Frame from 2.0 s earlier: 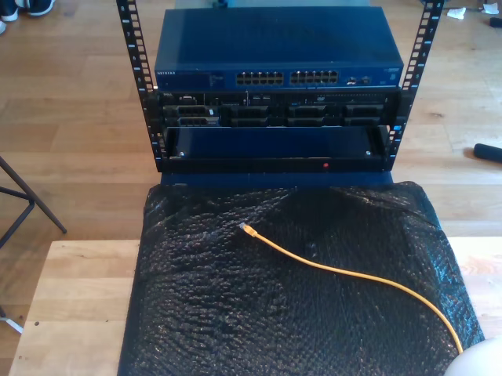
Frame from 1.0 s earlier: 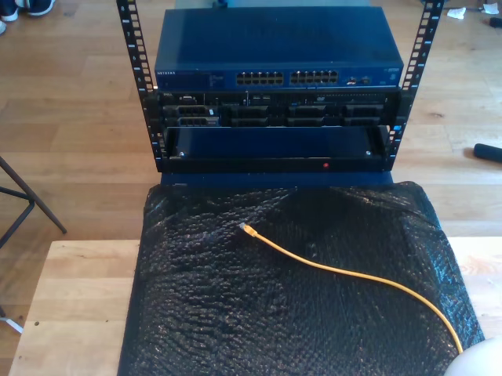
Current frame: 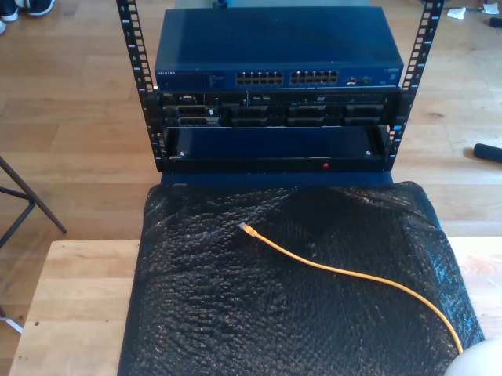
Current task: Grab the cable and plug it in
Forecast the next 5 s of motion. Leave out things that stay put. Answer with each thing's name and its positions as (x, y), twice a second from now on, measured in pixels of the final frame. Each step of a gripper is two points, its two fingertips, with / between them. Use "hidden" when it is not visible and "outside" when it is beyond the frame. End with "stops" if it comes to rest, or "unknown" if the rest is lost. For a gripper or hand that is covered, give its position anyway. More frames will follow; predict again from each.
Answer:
robot's left gripper: outside outside outside outside outside outside outside outside (43, 333)/outside (58, 321)/outside (60, 322)/outside

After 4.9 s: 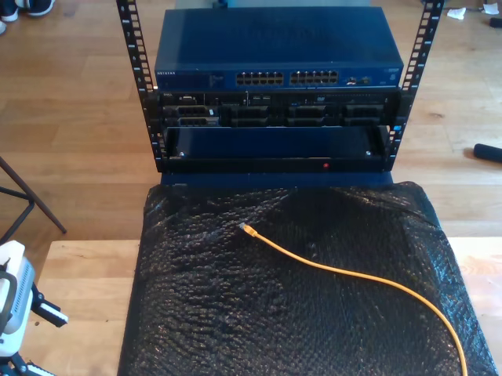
yellow ethernet cable: (372, 277) (372, 277) (372, 277) (372, 277) (372, 277) (372, 277) (372, 277) (372, 277) (372, 277) (372, 276) (370, 261)
robot's right gripper: outside (457, 205)/(469, 170) (379, 209)/(397, 175) (318, 224)/(343, 190) (285, 233)/(312, 202) (260, 248)/(288, 218) (253, 238)/(272, 217) (255, 238)/(268, 223) (258, 237)/(267, 227) (260, 236)/(264, 232) (258, 218)/(259, 214)

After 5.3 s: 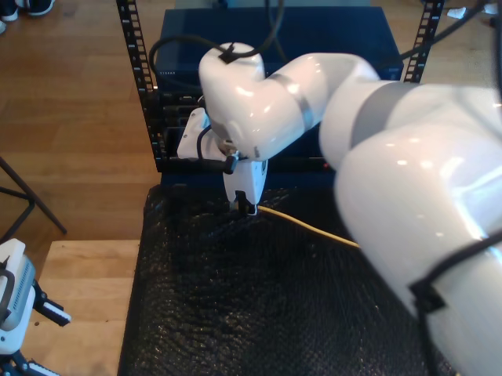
yellow ethernet cable: (369, 249) (397, 261) (409, 269) (411, 273) (414, 277) (412, 279) (407, 282) (403, 284) stops
robot's left gripper: (62, 322)/outside (108, 284)/(98, 337) (179, 250)/(172, 298) (236, 196)/(231, 240) (264, 181)/(258, 223) (294, 195)/(286, 234) (300, 201)/(292, 237) (303, 210)/(295, 238) (303, 216)/(298, 234) (303, 216)/(299, 231) (302, 220)/(301, 226)
robot's right gripper: (259, 206)/(260, 201) (305, 205)/(306, 200) (352, 225)/(353, 219) (354, 217)/(355, 211) (345, 218)/(346, 212) (341, 224)/(342, 218) (330, 225)/(330, 219) (329, 229)/(329, 223) stops

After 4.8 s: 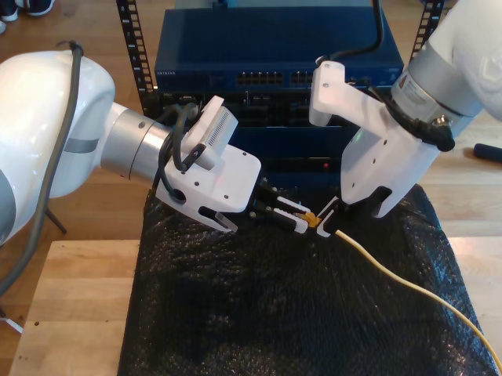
yellow ethernet cable: (405, 283) (405, 290) (394, 295) (378, 284) (375, 283) (369, 262) (365, 258) (360, 249) (357, 249) (357, 253) (358, 254)
robot's left gripper: (303, 221)/(301, 229) (302, 221)/(301, 226) (284, 233)/(283, 237) (254, 217)/(253, 220) (251, 216)/(249, 217) (227, 190)/(223, 191) (222, 190)/(218, 190) (217, 179)/(211, 179) (213, 177)/(207, 177) (214, 179)/(208, 179) (216, 180)/(210, 180)
robot's right gripper: (329, 228)/(330, 222) (332, 232)/(333, 209) (342, 229)/(336, 176) (343, 227)/(330, 172) (344, 215)/(331, 153) (308, 194)/(296, 121) (264, 209)/(253, 135) (256, 206)/(250, 128) (245, 197)/(242, 132) (236, 194)/(232, 144) (235, 182)/(233, 148)

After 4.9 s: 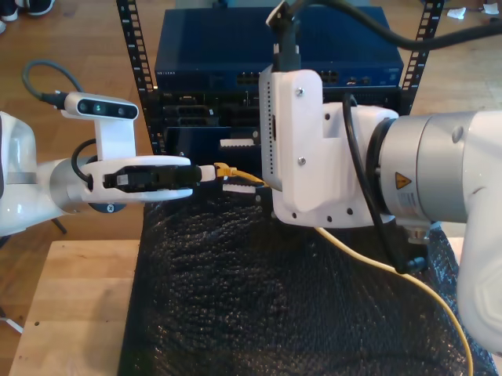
yellow ethernet cable: (358, 255) (358, 248) (358, 246) (360, 242) (364, 237) (373, 243) (383, 249) (406, 251) (423, 249) (438, 249) (440, 251)
robot's left gripper: (217, 181)/(211, 180) (215, 179)/(208, 179) (214, 176)/(208, 176) (214, 176)/(208, 176) (216, 178)/(206, 178) (232, 177)/(181, 177) (190, 137)/(158, 142) (147, 139)/(129, 152) (80, 204)/(62, 235) outside outside
robot's right gripper: (235, 183)/(233, 148) (235, 182)/(233, 151) (233, 179)/(232, 157) (232, 177)/(232, 161) (234, 174)/(234, 165) (234, 174)/(234, 165) (239, 185)/(239, 176) (331, 208)/(332, 201) (373, 232)/(374, 226) (385, 241)/(385, 235) (394, 249)/(395, 243)

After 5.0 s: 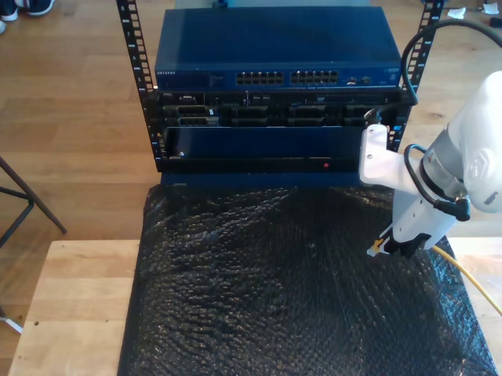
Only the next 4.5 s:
yellow ethernet cable: (440, 251) (442, 254) (442, 257) (442, 243) (447, 232) (458, 231) (446, 231) (434, 221) (433, 224) (435, 229)
robot's right gripper: (394, 249)/(395, 243) (396, 251)/(396, 246) (397, 256)/(397, 250) (397, 249)/(398, 244) (390, 213)/(389, 206) (400, 195)/(400, 188) (370, 156)/(370, 149) (358, 133)/(358, 126) (345, 120)/(346, 114) (346, 129)/(345, 123)

